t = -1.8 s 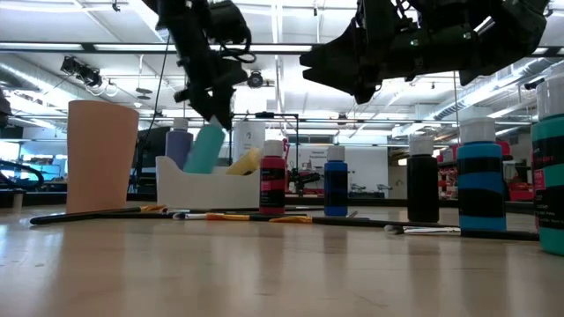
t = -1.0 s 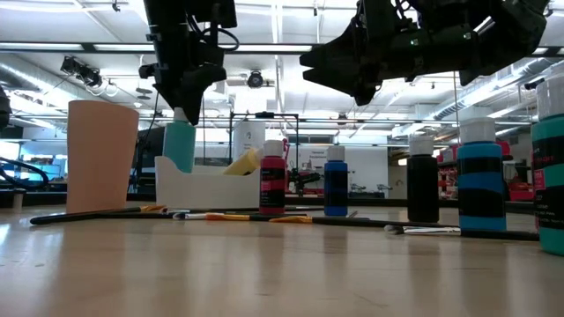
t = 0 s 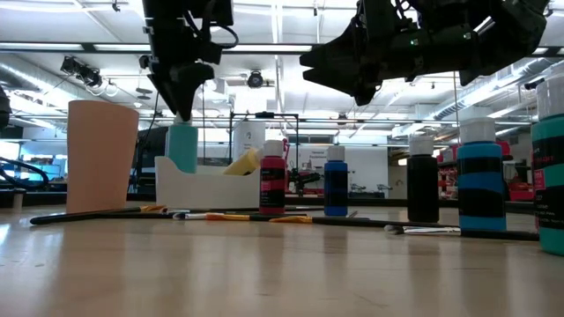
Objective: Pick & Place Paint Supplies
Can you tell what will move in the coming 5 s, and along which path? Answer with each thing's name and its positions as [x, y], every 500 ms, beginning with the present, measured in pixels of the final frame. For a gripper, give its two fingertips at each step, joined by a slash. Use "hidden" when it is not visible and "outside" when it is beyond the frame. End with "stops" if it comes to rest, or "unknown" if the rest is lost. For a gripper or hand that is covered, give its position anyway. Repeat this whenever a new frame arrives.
yellow paint bottle: [232, 173] [231, 173] [229, 173] [226, 173] [226, 173] [226, 173] [225, 172] [229, 165] [230, 159] [226, 158] [223, 151]
robot's left gripper: [176, 114]/[186, 120] [185, 70]/[195, 73] [171, 37]/[179, 39] [163, 59]/[172, 62] [169, 57]/[178, 58] [171, 55]/[180, 56] [171, 55]/[180, 56] [171, 56]/[180, 57] [174, 54]/[183, 54] [186, 45]/[194, 44] [187, 45]/[195, 43]
robot's right gripper: [300, 63]/[303, 76] [302, 88]/[306, 97] [257, 92]/[267, 99] [246, 138]/[259, 139] [248, 158]/[259, 157] [248, 161]/[256, 161] [249, 160]/[255, 160] [255, 133]/[259, 135] [249, 114]/[253, 117] [239, 95]/[243, 99] [228, 101]/[233, 104]

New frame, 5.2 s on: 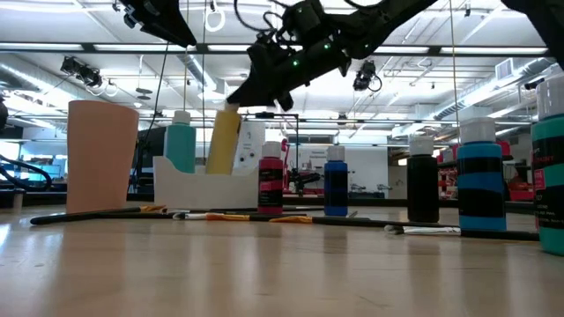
yellow paint bottle: [224, 145] [204, 162] stops
small red paint bottle: [271, 178] [271, 178] [271, 178] [271, 178] [271, 178] [271, 178] [271, 178] [271, 178] [251, 159] [228, 155] [213, 168]
robot's left gripper: [187, 45]/[195, 43] [189, 43]/[196, 42] [189, 44]/[196, 42] [186, 49]/[194, 46] [172, 61]/[180, 58] [167, 90]/[175, 85] [193, 59]/[200, 53] [204, 53]/[211, 48] [206, 54]/[213, 49] [208, 50]/[215, 44] [211, 45]/[217, 40]
robot's right gripper: [228, 99]/[233, 103] [200, 122]/[205, 124] [199, 121]/[206, 124] [211, 75]/[219, 82] [238, 47]/[241, 57] [258, 97]/[259, 106] [269, 126]/[267, 128] [268, 152]/[269, 154] [257, 145]/[258, 148] [218, 67]/[223, 72] [204, 127]/[211, 130]

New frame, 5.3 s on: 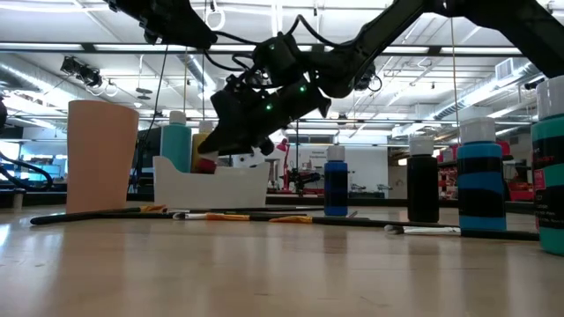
small dark blue paint bottle: [336, 181] [336, 181] [336, 181] [336, 181] [336, 181] [336, 181] [336, 181] [336, 181] [322, 176] [288, 161] [253, 146]
robot's left gripper: [211, 45]/[217, 40] [211, 46]/[217, 40] [210, 48]/[216, 42] [217, 47]/[222, 38] [277, 46]/[281, 35] [331, 113]/[341, 110] [333, 144]/[344, 137] [336, 155]/[347, 149] [340, 153]/[345, 150] [322, 103]/[326, 97] [260, 82]/[265, 79]
robot's right gripper: [199, 150]/[207, 153] [191, 142]/[200, 146] [201, 99]/[210, 106] [272, 69]/[278, 80] [336, 74]/[338, 86] [383, 96]/[384, 106] [387, 106]/[386, 115] [385, 104]/[385, 113] stops

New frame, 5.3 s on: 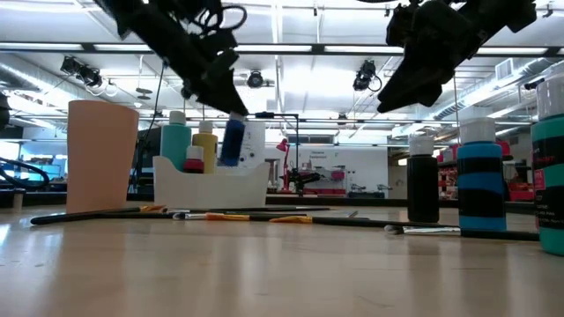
small dark blue paint bottle: [233, 137] [235, 131] [238, 125] [235, 129] [225, 149] [214, 169] [214, 175] [214, 167] [215, 156] [215, 166] [214, 176]
robot's left gripper: [240, 115]/[246, 113] [229, 128]/[237, 127] [241, 101]/[248, 100] [238, 118]/[249, 116] [234, 125]/[245, 124] [215, 144]/[227, 144] [212, 153]/[225, 154] [221, 136]/[232, 137] [206, 146]/[218, 147] [208, 153]/[221, 155] [213, 144]/[227, 147]
robot's right gripper: [379, 100]/[379, 111] [371, 94]/[370, 105] [351, 75]/[352, 87] [345, 85]/[346, 95] [345, 83]/[343, 92] [338, 70]/[336, 77] [332, 58]/[330, 64] stops

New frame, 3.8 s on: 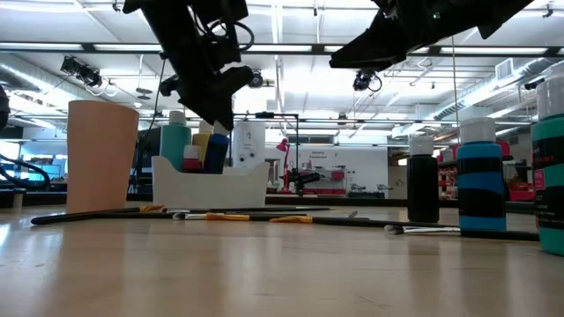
small dark blue paint bottle: [215, 152] [215, 162] [214, 172] [214, 178] stops
small black paint bottle: [422, 180] [422, 180] [422, 180] [422, 180] [422, 180] [422, 180] [421, 179] [351, 126] [264, 121] [235, 173] [229, 176]
robot's left gripper: [220, 129]/[231, 130] [198, 156]/[210, 158] [207, 151]/[222, 154] [226, 126]/[239, 129] [239, 85]/[249, 87] [218, 67]/[228, 64] [218, 63]/[228, 59] [208, 39]/[217, 36] [197, 50]/[206, 48] [181, 65]/[190, 65] [180, 66]/[189, 66]
robot's right gripper: [332, 60]/[330, 65] [332, 60]/[330, 66] [332, 60]/[330, 65] [332, 60]/[330, 65] [354, 88]/[349, 97] [414, 133]/[400, 142] [424, 157]/[412, 162] [354, 99]/[350, 104] [248, 95]/[249, 95] [234, 153]/[236, 152] [226, 156]/[228, 154]

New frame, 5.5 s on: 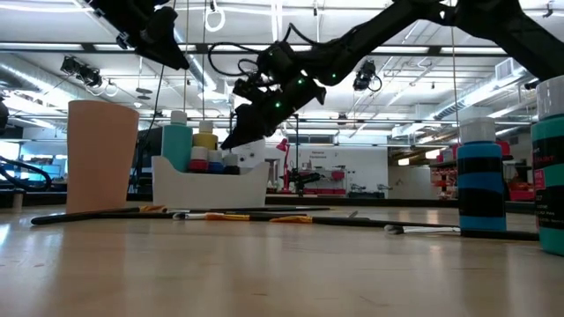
teal paint bottle: [177, 158] [177, 158] [177, 158] [177, 158] [180, 158] [196, 155] [201, 154] stops
yellow paint bottle: [205, 162] [205, 162] [205, 162] [205, 162] [203, 161] [209, 160] [216, 159] stops
small red paint bottle: [198, 177] [198, 177] [198, 177] [198, 177] [204, 177] [223, 177] [229, 177] stops
small dark blue paint bottle: [214, 178] [214, 178] [214, 178] [214, 178] [217, 178] [229, 178] [235, 178] stops
purple paint bottle: hidden hidden hidden hidden [173, 160] [181, 157] [188, 157] stops
white plastic bin: [210, 185] [210, 185] [210, 185] [210, 185] [214, 184] [221, 184] [228, 184] stops
robot's left gripper: [179, 67]/[188, 67] [173, 74]/[182, 74] [172, 77]/[181, 76] [173, 77]/[182, 76] [173, 78]/[181, 76] [171, 79]/[179, 78] stops
robot's right gripper: [221, 146]/[226, 145] [238, 139]/[244, 140] [257, 154]/[269, 160] [255, 166]/[268, 172] [259, 171]/[263, 173] [268, 175]/[268, 175] [275, 177]/[277, 178] [279, 162]/[284, 164] [313, 87]/[316, 90] [374, 52]/[371, 61] [413, 67]/[398, 77]

